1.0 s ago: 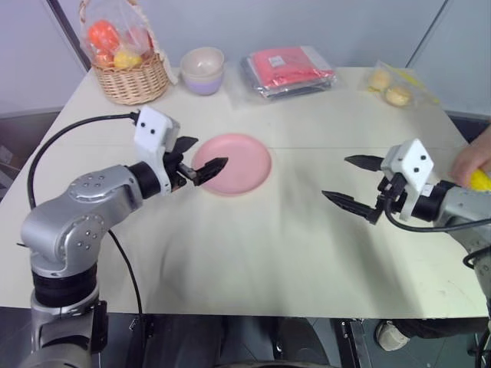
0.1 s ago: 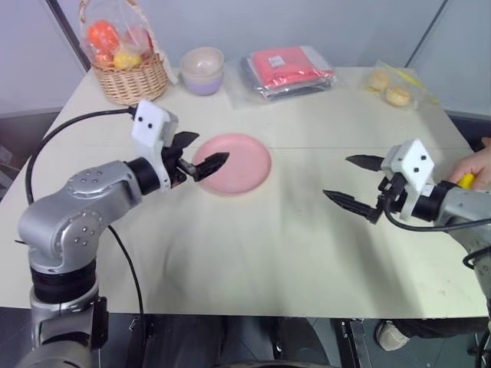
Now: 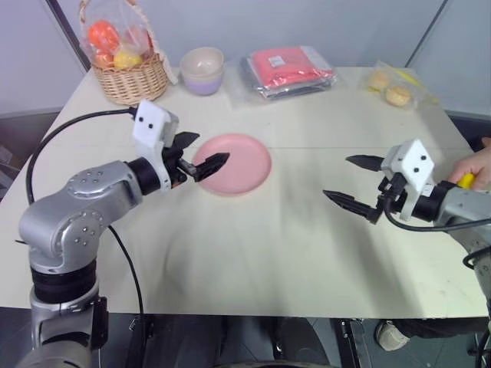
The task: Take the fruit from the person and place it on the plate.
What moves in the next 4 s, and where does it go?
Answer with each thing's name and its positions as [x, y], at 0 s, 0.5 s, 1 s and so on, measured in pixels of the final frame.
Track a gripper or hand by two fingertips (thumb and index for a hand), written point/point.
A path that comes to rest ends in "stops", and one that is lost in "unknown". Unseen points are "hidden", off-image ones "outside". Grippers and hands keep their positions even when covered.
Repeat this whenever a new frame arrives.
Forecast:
yellow banana: [463, 193] [373, 144] [282, 95] [219, 78] [211, 78] [206, 76] [206, 74] [209, 73] [227, 142]
left gripper: [200, 135]/[230, 154] [201, 135]/[231, 154] [202, 136]/[232, 154] [202, 126]/[232, 140] [194, 101]/[224, 100] [197, 92]/[226, 88] [206, 90]/[222, 86] [209, 91]/[225, 87] [222, 150]/[234, 155]
right gripper: [345, 159]/[322, 191] [347, 158]/[324, 191] [349, 158]/[325, 190] [350, 157]/[326, 189] [350, 156]/[325, 187] [352, 159]/[327, 190] [355, 158]/[329, 189] [355, 156]/[328, 188] [351, 166]/[324, 195]
human hand: [473, 189]/[450, 182] [377, 132]/[361, 126] [281, 74]/[272, 69] [214, 55]/[209, 47] [206, 55]/[202, 46] [202, 52]/[197, 42] [201, 49]/[196, 40] [308, 61]/[302, 54] [486, 189]/[471, 182]

